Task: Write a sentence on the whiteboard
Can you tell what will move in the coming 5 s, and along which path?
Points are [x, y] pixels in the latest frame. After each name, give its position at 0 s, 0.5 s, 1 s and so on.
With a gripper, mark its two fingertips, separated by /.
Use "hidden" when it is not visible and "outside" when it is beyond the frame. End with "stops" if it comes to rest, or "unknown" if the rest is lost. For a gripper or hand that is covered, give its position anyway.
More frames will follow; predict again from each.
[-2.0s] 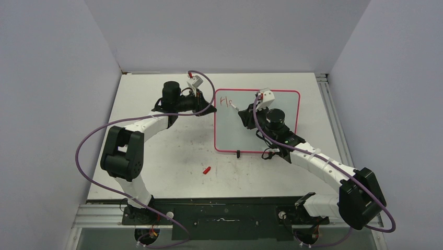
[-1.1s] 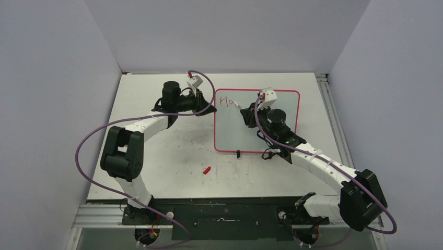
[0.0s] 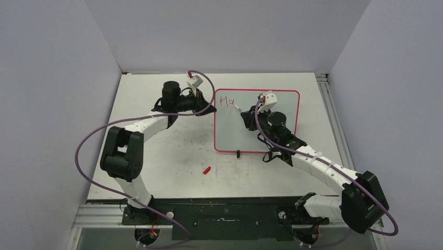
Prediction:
white marker with red tip: [240, 111] [243, 109] [243, 109] [244, 113] [244, 123] [244, 111] [244, 109] [246, 109] stops
robot's right gripper: [243, 113]/[246, 112] [246, 111]/[249, 110] [246, 111]/[249, 110] [246, 118]/[248, 117] [247, 125]/[250, 125] [246, 112]/[249, 112] [247, 110]/[249, 110] [248, 111]/[251, 110] [248, 113]/[251, 112] [245, 114]/[248, 113] [250, 111]/[253, 111]

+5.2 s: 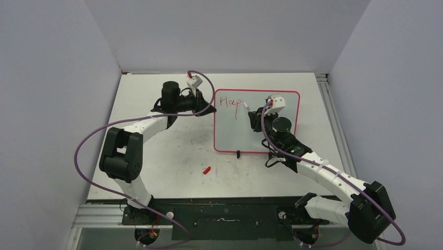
white marker with red tip: [248, 110] [248, 117] [249, 123] [250, 113] [250, 109] [252, 108] [254, 110] [251, 113] [254, 112] [257, 113] [256, 117]
robot's right gripper: [250, 112]/[253, 112] [251, 118]/[254, 118] [251, 127]/[254, 127] [251, 115]/[253, 114] [252, 111]/[255, 110] [253, 110]/[256, 110] [256, 113]/[259, 112] [251, 116]/[254, 116] [258, 113]/[261, 112] [257, 115]/[261, 115] [258, 119]/[261, 119]

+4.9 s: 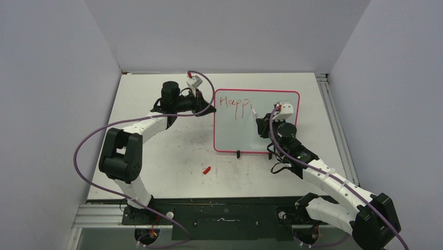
white marker with red tip: [256, 117] [256, 113] [257, 110] [259, 108] [259, 110] [258, 113] [259, 116] [259, 115] [259, 113] [261, 115] [263, 118]

